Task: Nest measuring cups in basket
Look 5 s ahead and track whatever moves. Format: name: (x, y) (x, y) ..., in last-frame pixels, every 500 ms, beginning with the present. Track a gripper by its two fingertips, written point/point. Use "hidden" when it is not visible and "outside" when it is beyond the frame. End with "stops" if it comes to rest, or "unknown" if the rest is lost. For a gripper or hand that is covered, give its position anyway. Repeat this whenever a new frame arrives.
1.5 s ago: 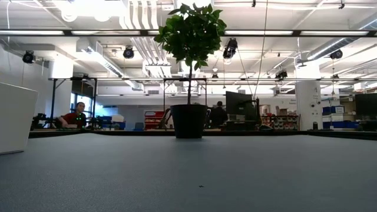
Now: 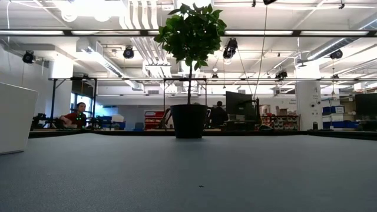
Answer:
robot's left gripper: outside (107, 5)/(107, 5) (95, 20)/(95, 20) (87, 32)/(87, 32) (84, 42)/(84, 42) (85, 46)/(85, 46) stops
robot's right gripper: outside outside (273, 13)/(273, 13) (295, 12)/(295, 12) (305, 21)/(305, 21) (298, 34)/(298, 34) (295, 41)/(295, 41) stops

